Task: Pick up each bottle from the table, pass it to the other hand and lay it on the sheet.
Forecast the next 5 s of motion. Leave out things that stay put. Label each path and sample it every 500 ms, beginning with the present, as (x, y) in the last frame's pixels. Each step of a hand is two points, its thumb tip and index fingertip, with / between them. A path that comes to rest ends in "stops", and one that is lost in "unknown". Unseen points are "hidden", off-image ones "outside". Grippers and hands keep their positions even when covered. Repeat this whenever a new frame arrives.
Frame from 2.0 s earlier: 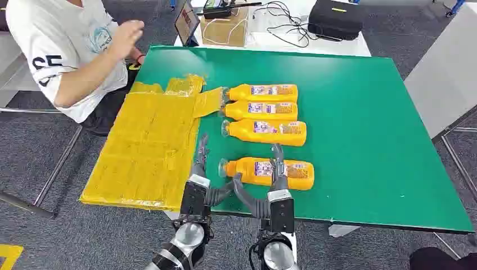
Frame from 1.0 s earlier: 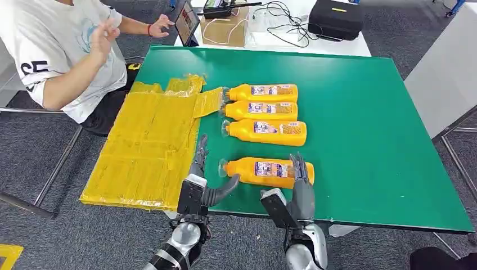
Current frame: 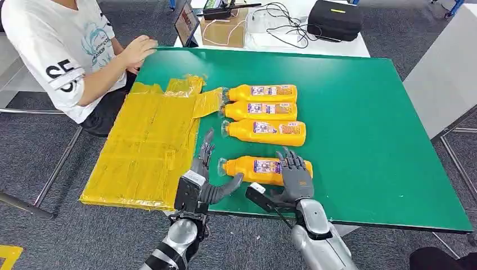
orange detergent bottle: (268, 171) (267, 169) (260, 157) (247, 139) (232, 141) (221, 148) (209, 155) (192, 149) (162, 143) (147, 153) (145, 151)
left robot hand: (242, 174)/(213, 129) (239, 174)/(210, 128) (236, 175)/(208, 133) (233, 175)/(205, 136) (234, 173)/(208, 139) (230, 168)/(205, 144) (227, 164)/(201, 149) (211, 157)/(191, 137) (184, 156)/(177, 125) (176, 164)/(168, 137) (175, 164)/(167, 131)
right robot hand: (265, 188)/(279, 151) (265, 184)/(276, 155) (262, 175)/(272, 148) (251, 166)/(265, 138) (236, 167)/(252, 137) (224, 178)/(239, 142) (212, 188)/(227, 148) (220, 177)/(247, 131) (229, 155)/(262, 113) (223, 151)/(253, 107) (219, 151)/(247, 107)
human hand on the left: (151, 49)/(157, 43) (179, 39)/(182, 31) (177, 40)/(180, 33) (179, 40)/(183, 34) (179, 43)/(184, 36) stops

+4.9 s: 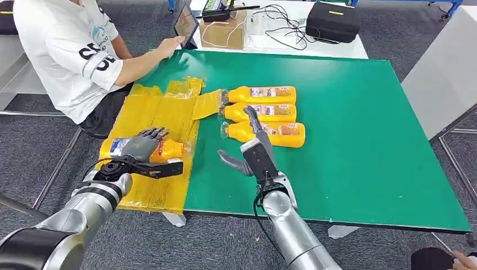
orange detergent bottle: (265, 132) (265, 132) (266, 133) (269, 160) (271, 172) (271, 172) (271, 171) (272, 166) (273, 161) (254, 144) (226, 132)
left robot hand: (176, 163)/(167, 131) (173, 165)/(167, 133) (183, 175)/(171, 130) (205, 159)/(185, 121) (210, 148)/(186, 117) (207, 147)/(182, 117) (204, 147)/(179, 117) (202, 147)/(177, 117) (199, 147)/(176, 118) (208, 150)/(185, 119) (221, 155)/(198, 124)
right robot hand: (219, 151)/(247, 107) (218, 150)/(245, 106) (218, 152)/(247, 107) (221, 159)/(250, 115) (227, 163)/(253, 127) (238, 171)/(261, 135) (248, 174)/(268, 141) (256, 172)/(272, 144) (265, 170)/(276, 148) (255, 160)/(265, 137) (234, 153)/(243, 127)
human hand on the left: (179, 44)/(185, 38) (177, 48)/(181, 43) (237, 126)/(240, 137) (235, 148)/(237, 161) (221, 113)/(230, 119) (188, 57)/(193, 53) (176, 42)/(180, 35) (177, 44)/(181, 38) stops

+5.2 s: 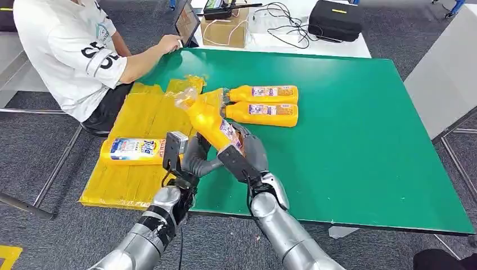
orange detergent bottle: (145, 151) (145, 151) (145, 151) (131, 146) (128, 141) (129, 142) (155, 100) stops
orange detergent bottle: (214, 128) (201, 130) (200, 133) (186, 135) (179, 153) (182, 157) (180, 156) (171, 156) (160, 154) (161, 158) (161, 159)
orange detergent bottle: (260, 113) (260, 113) (260, 113) (260, 113) (260, 113) (260, 113) (260, 113) (262, 121) (268, 156) (269, 174) (269, 174)
left robot hand: (227, 157)/(204, 127) (215, 152)/(194, 128) (218, 140)/(190, 125) (199, 145)/(176, 123) (186, 166)/(184, 136) (187, 171)/(189, 139) (186, 170)/(189, 139) (185, 169)/(185, 140) (181, 164)/(175, 140) (179, 166)/(177, 136) (175, 174)/(165, 134)
right robot hand: (224, 151)/(233, 124) (207, 156)/(218, 128) (204, 169)/(224, 127) (219, 154)/(247, 115) (220, 152)/(248, 113) (220, 151)/(248, 112) (222, 150)/(250, 110) (222, 150)/(250, 109) (220, 150)/(246, 109) (220, 148)/(245, 107) (222, 150)/(245, 113)
human hand on the left: (177, 45)/(182, 40) (177, 45)/(182, 39) (177, 45)/(183, 40) (178, 44)/(184, 37) (177, 45)/(182, 39) (125, 125)/(113, 136) (142, 91)/(143, 103) (228, 96)/(231, 107) (249, 141)/(250, 153) (231, 134)/(227, 147) (149, 140)/(145, 156)

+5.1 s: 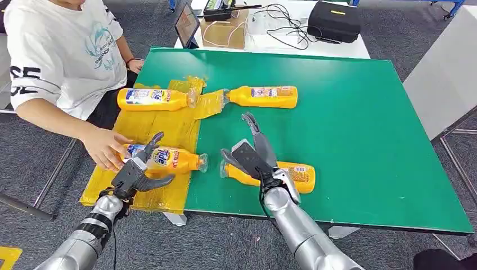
orange detergent bottle: (155, 100) (155, 94) (158, 91) stops
orange detergent bottle: (161, 159) (148, 111) (152, 109) (151, 109) (148, 111) stops
orange detergent bottle: (269, 174) (269, 174) (269, 172) (261, 161) (247, 145) (224, 137) (202, 138) (196, 140) (183, 134) (164, 141) (153, 149)
orange detergent bottle: (262, 96) (262, 96) (262, 96) (262, 96) (262, 96) (262, 96) (275, 111) (280, 151) (277, 172) stops
left robot hand: (174, 176)/(162, 134) (180, 173)/(165, 127) (184, 171)/(170, 122) (192, 169)/(178, 122) (204, 167)/(190, 127) (213, 164)/(198, 134) (213, 156)/(194, 137) (213, 152)/(189, 137) (200, 145)/(173, 128) (183, 150)/(168, 130) (173, 157)/(167, 135)
right robot hand: (222, 150)/(245, 114) (243, 178)/(261, 146) (260, 182)/(276, 152) (258, 176)/(271, 145) (250, 165)/(261, 137) (229, 161)/(239, 134) (210, 165)/(219, 137) (203, 169)/(213, 139) (212, 161)/(235, 123) (223, 153)/(254, 112) (226, 150)/(259, 109)
human hand on the left: (133, 141)/(129, 157) (118, 92)/(120, 103) (134, 88)/(140, 93) (131, 87)/(138, 91) (129, 86)/(136, 89) (163, 71)/(170, 67) (240, 92)/(243, 98) (270, 140)/(272, 154) (236, 89)/(241, 92) (194, 52)/(201, 45) (172, 42)/(179, 32)

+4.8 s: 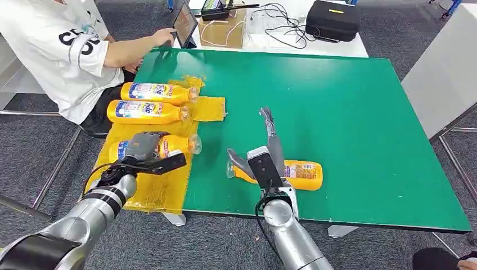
orange detergent bottle: (154, 148) (151, 150) (154, 148) (154, 151) (154, 151) (154, 151) (154, 150) (153, 146) (150, 133) (148, 130) (148, 129)
orange detergent bottle: (277, 172) (277, 172) (277, 172) (279, 173) (281, 172) (292, 176) (301, 178) (305, 175) (312, 171) (284, 162) (248, 152)
left robot hand: (173, 155)/(167, 134) (173, 160)/(166, 136) (174, 160)/(171, 131) (174, 163)/(168, 129) (172, 170)/(162, 128) (175, 161)/(159, 124) (178, 155)/(158, 122) (180, 154)/(160, 122) (181, 155)/(163, 122) (192, 152)/(177, 118) (206, 148)/(192, 114)
right robot hand: (229, 150)/(263, 109) (221, 150)/(253, 108) (218, 152)/(247, 110) (227, 158)/(240, 130) (243, 173)/(262, 142) (260, 181)/(279, 150) (278, 185)/(299, 154) (290, 183)/(310, 152) (300, 181)/(314, 157) (278, 176)/(289, 152) (248, 170)/(257, 145)
human hand on the left: (171, 41)/(177, 31) (174, 43)/(182, 35) (177, 43)/(186, 34) (177, 48)/(182, 40) (167, 43)/(172, 34) (140, 100)/(141, 106) (126, 133)/(123, 147) (125, 128)/(123, 142) (115, 105)/(114, 123) (130, 85)/(132, 96) (152, 65)/(158, 67)

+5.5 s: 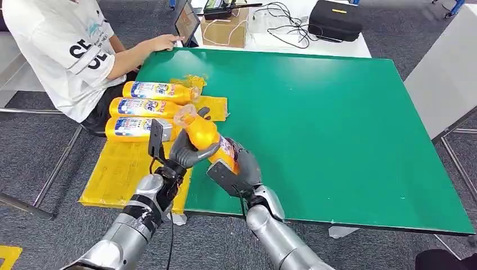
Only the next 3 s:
orange detergent bottle: (159, 92) (159, 92) (159, 92) (160, 90) (165, 79) (167, 70) (168, 69)
orange detergent bottle: (149, 109) (149, 109) (149, 109) (149, 107) (148, 101) stops
orange detergent bottle: (147, 129) (147, 129) (147, 129) (144, 128) (135, 122) (135, 122) (138, 118)
orange detergent bottle: (212, 142) (212, 146) (206, 147) (181, 137) (158, 130) (152, 138) (148, 148)
left robot hand: (219, 145)/(208, 109) (217, 140)/(206, 116) (210, 133)/(198, 119) (186, 123)/(171, 106) (174, 133)/(164, 106) (178, 146)/(177, 121) (179, 165)/(186, 145)
right robot hand: (217, 164)/(225, 138) (213, 166)/(221, 135) (212, 166)/(223, 131) (227, 161)/(252, 122) (238, 158)/(266, 121) (240, 157)/(269, 120) (237, 157)/(265, 119)
human hand on the left: (174, 45)/(183, 38) (170, 44)/(179, 38) (167, 44)/(177, 37) (171, 44)/(181, 38) (163, 50)/(171, 46) (117, 85)/(117, 91) (112, 102)/(114, 117)
human hand on the right: outside outside (136, 70)/(142, 64) outside outside (139, 45)/(147, 41) (142, 51)/(150, 48)

